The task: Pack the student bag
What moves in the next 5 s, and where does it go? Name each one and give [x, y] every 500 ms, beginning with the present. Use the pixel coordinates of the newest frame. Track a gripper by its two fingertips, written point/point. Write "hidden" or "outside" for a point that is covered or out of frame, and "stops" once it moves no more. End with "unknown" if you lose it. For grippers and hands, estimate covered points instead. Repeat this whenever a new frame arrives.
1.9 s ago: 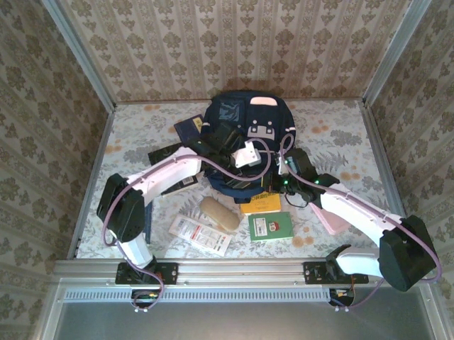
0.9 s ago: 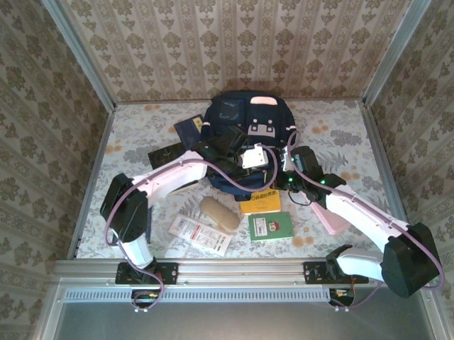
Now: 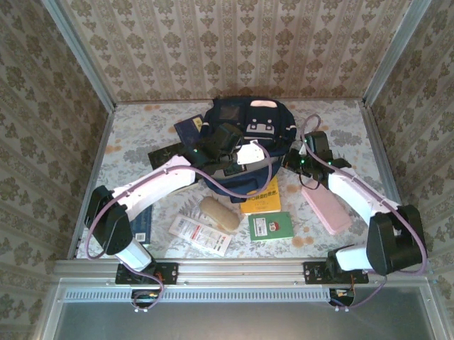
navy backpack: [248, 145] [247, 145] [243, 143] [250, 137] [250, 135] [250, 135] [250, 135] [250, 135] [250, 135] [250, 135] [254, 132]
robot's left gripper: [243, 155]/[244, 156] [244, 150]/[244, 150] [248, 110]/[248, 110] [261, 114]/[272, 122] [219, 115]/[239, 121] [174, 190]/[194, 185] [207, 197]/[224, 194] [230, 190]/[245, 187] [237, 192]/[248, 189] [237, 193]/[248, 190] [222, 170]/[237, 166]
robot's right gripper: [286, 160]/[286, 160] [289, 143]/[291, 144] [295, 115]/[308, 125] [306, 143]/[322, 152] [275, 173]/[294, 176] [265, 201]/[286, 199] [271, 197]/[287, 203] [270, 197]/[280, 202] [267, 195]/[273, 199] [270, 192]/[270, 193] [278, 178]/[279, 179]

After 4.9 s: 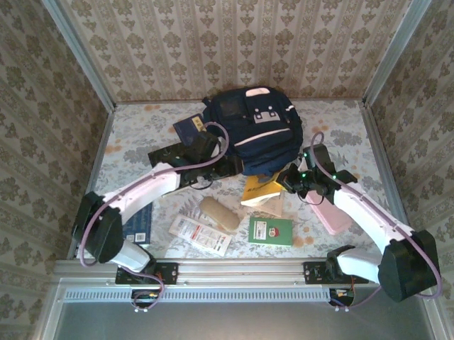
yellow book: [263, 183] [276, 186] [248, 158] [239, 149] [242, 156] [239, 158] [235, 158] [230, 153] [218, 143] [216, 140] [214, 137]
robot's left gripper: [226, 173]/[241, 169] [213, 174]/[229, 169] [215, 173]/[229, 164] [204, 164]/[216, 153] [191, 167]/[202, 154] [213, 163]/[221, 151] [223, 153]/[225, 149] [214, 147]/[215, 145] [204, 140]/[205, 138] [202, 139]/[202, 136] [198, 137]/[199, 135]
robot's right gripper: [276, 181]/[277, 182] [284, 174]/[284, 174] [265, 163]/[266, 163] [256, 156]/[256, 156] [258, 161]/[258, 162] [253, 163]/[254, 164] [251, 163]/[251, 163] [253, 161]/[265, 172] [237, 163]/[244, 177] [224, 159]/[229, 173] [233, 148]/[235, 154]

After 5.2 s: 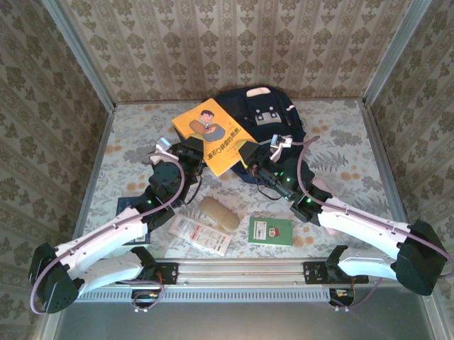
navy backpack: [255, 135] [255, 135] [255, 135] [255, 135] [255, 135] [255, 135] [255, 135] [257, 136] [258, 136] [263, 133] [278, 140]
yellow book: [214, 137] [218, 138] [275, 143] [300, 170] [312, 180] [313, 179] [314, 178] [321, 177] [322, 172] [301, 161] [285, 144]
robot's left gripper: [199, 138]/[199, 136] [204, 141]/[204, 138] [203, 136]/[212, 127] [246, 121]/[261, 122] [255, 139]/[266, 138] [264, 146]/[271, 146] [265, 150]/[267, 150] [269, 148]/[269, 148] [263, 104]/[263, 104] [269, 98]/[269, 98] [277, 90]/[277, 90]
robot's right gripper: [237, 143]/[239, 149] [233, 143]/[234, 145] [284, 148]/[286, 150] [311, 176]/[313, 178] [319, 180]/[322, 182] [320, 180]/[324, 181] [321, 179]/[325, 181] [326, 180]/[329, 181] [335, 178]/[338, 179] [308, 162]/[312, 164] [296, 144]/[298, 147]

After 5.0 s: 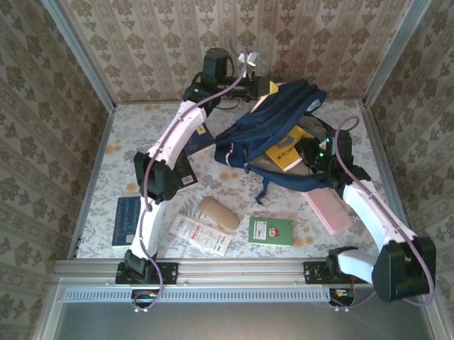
navy backpack: [278, 140] [282, 145] [279, 137] [274, 140] [260, 137] [254, 139] [252, 141] [251, 141] [253, 140] [256, 138] [259, 138]
yellow book: [285, 144] hidden [261, 138] [259, 140] hidden hidden hidden hidden hidden hidden hidden
beige glasses case: [220, 213] [220, 213] [220, 213] [220, 213] [220, 213] [220, 213] [220, 213] [220, 213] [244, 199] [274, 182] [286, 160]
navy book with yellow label: [194, 135] [194, 135] [194, 135] [194, 135] [184, 126] [177, 123] stops
robot's left gripper: [277, 90]/[277, 90] [283, 97]/[283, 97] [273, 91]/[273, 91] [270, 94]/[270, 94] [265, 102]/[265, 102] [267, 115]/[267, 115] [265, 121]/[265, 121] [265, 118]/[265, 118] [265, 110]/[265, 110] [264, 100]/[264, 100] [264, 95]/[264, 95]
robot's right gripper: [296, 144]/[297, 147] [275, 136]/[277, 139] [262, 121]/[280, 134] [288, 135]/[309, 146] [281, 176]/[305, 179] [239, 224]/[260, 208] [214, 227]/[232, 208] [218, 223]/[227, 213] [234, 205]/[246, 196] [280, 190]/[294, 189] [279, 157]/[291, 162]

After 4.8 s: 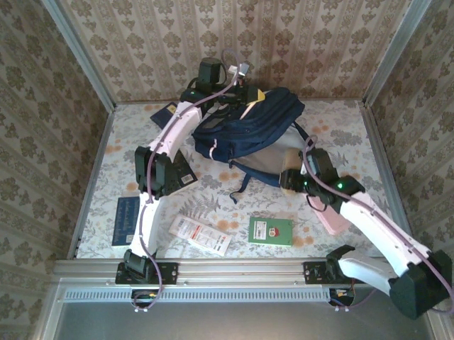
navy backpack: [258, 137] [262, 139] [263, 137] [260, 138] [259, 139] [256, 138] [251, 140] [248, 142] [245, 140] stops
beige glasses case: [292, 171] [277, 142] hidden hidden hidden hidden hidden hidden hidden hidden hidden
pink pencil case: [326, 207] [326, 207] [326, 207] [326, 207] [326, 207] [326, 207] [325, 207] [322, 207] [305, 209] stops
robot's left gripper: [264, 97]/[264, 97] [264, 92]/[264, 92] [263, 90]/[263, 90] [260, 90]/[260, 90] [259, 93]/[260, 93] [258, 101]/[258, 101] [259, 105]/[260, 104] [262, 135]/[272, 132] [273, 171]/[286, 170] [280, 194]/[293, 194] [292, 195]/[306, 195]
robot's right gripper: [284, 178]/[298, 179] [268, 142]/[277, 149] [245, 124]/[257, 137] [245, 128]/[260, 141] [281, 150]/[300, 162] [316, 175]/[340, 191] [340, 185]/[354, 207] [324, 189]/[338, 210] [304, 196]/[319, 215] [302, 194]/[316, 212] [313, 195]/[325, 216]

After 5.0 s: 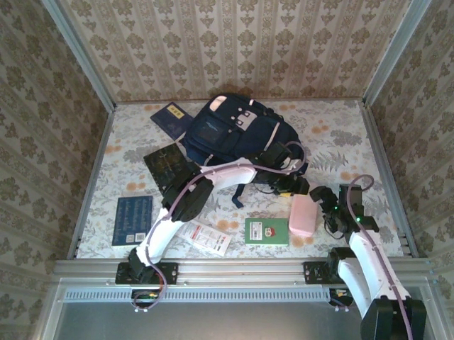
pink pencil case: [304, 209] [306, 210] [306, 210] [307, 210] [308, 210] [310, 211] [300, 206] [294, 202] [294, 202] [294, 201] [291, 201]
green notebook: [267, 232] [267, 232] [267, 232] [267, 232] [267, 232] [267, 232] [260, 231] [256, 230] stops
robot's left gripper: [293, 195]/[307, 195] [291, 195]/[312, 202] [290, 200]/[313, 207] [295, 202]/[320, 209] [294, 205]/[319, 212] [295, 205]/[318, 215] [283, 193]/[302, 208] [279, 195]/[301, 205] [281, 194]/[304, 203] [284, 195]/[307, 206] [280, 193]/[302, 206]
robot's right gripper: [313, 194]/[325, 215] [342, 188]/[354, 213] [346, 185]/[357, 211] [344, 184]/[356, 209] [341, 187]/[352, 211] [338, 189]/[349, 213] [335, 188]/[346, 212] [333, 188]/[344, 211] [330, 190]/[342, 213] stops

